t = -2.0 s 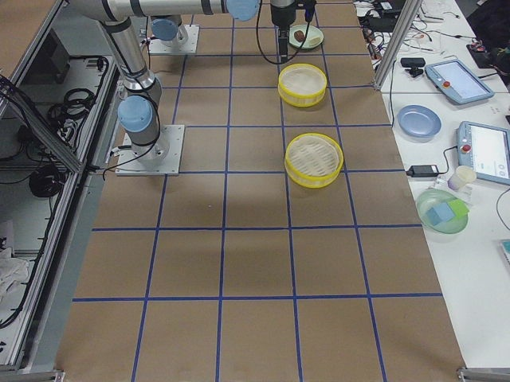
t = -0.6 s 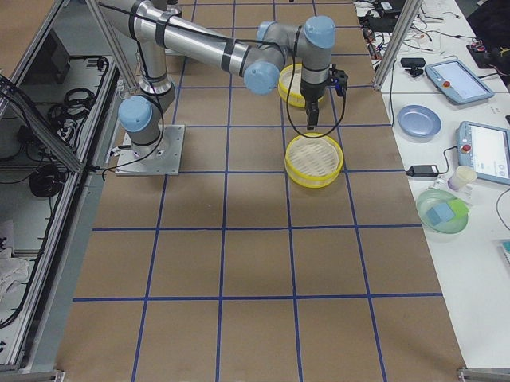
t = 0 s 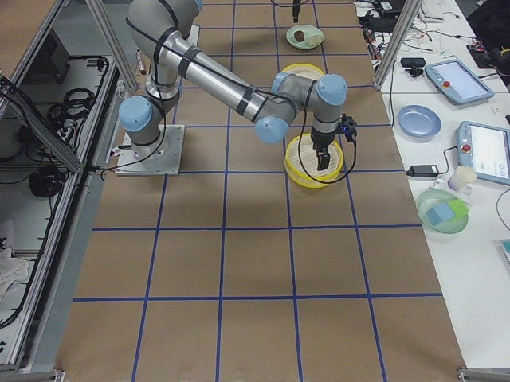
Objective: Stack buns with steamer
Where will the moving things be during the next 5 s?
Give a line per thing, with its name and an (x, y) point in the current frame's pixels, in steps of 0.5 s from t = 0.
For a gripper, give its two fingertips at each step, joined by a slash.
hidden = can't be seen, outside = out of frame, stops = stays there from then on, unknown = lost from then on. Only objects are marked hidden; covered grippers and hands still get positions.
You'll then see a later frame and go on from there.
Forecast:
yellow steamer tray: (314, 160) (314, 160) (314, 160) (314, 160) (314, 160) (314, 160) (314, 160) (314, 160) (316, 142) (317, 119) (313, 82)
white bun: (315, 40) (315, 40) (315, 40) (315, 40) (321, 41) (324, 45) (315, 58) (307, 71) hidden hidden hidden
robot's left gripper: (297, 14)/(295, 23) (307, 23)/(307, 30) (312, 31)/(313, 37) (313, 39)/(314, 42) (322, 32)/(322, 33) (324, 48)/(325, 48) (315, 66)/(316, 66) (309, 63)/(318, 64) (308, 50)/(318, 52) (309, 22)/(317, 28) (301, 15)/(306, 24)
robot's right gripper: (316, 149)/(320, 169) (314, 163)/(318, 183) (315, 167)/(319, 187) (318, 173)/(321, 189) (319, 176)/(323, 189) (320, 177)/(322, 188) (320, 178)/(322, 187) (320, 181)/(321, 184) (322, 173)/(323, 175) (322, 135)/(322, 137) (314, 91)/(314, 92)

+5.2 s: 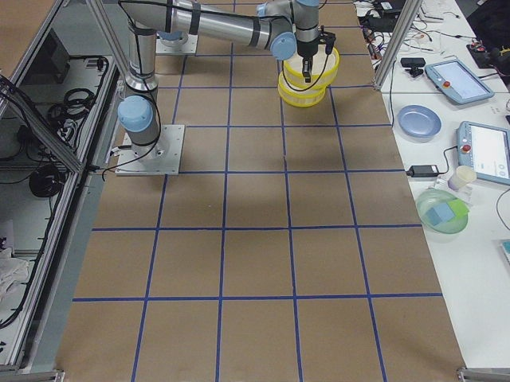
yellow steamer tray: (312, 64) (309, 68) (306, 72) stops
robot's left gripper: (299, 21)/(304, 30) (295, 32)/(301, 41) (297, 36)/(300, 40) (306, 30)/(309, 31) (316, 26)/(318, 26) (316, 42)/(319, 41) (307, 53)/(316, 52) (303, 49)/(318, 47) (300, 22)/(311, 26) outside outside
robot's right gripper: (308, 81)/(308, 82) (303, 82)/(302, 83) (301, 84)/(300, 85) (299, 87)/(299, 88) (298, 88)/(297, 90) (298, 87)/(297, 90) (308, 75)/(304, 87) (307, 74)/(305, 89) (295, 60)/(293, 76) (286, 50)/(285, 65) (286, 51)/(284, 66)

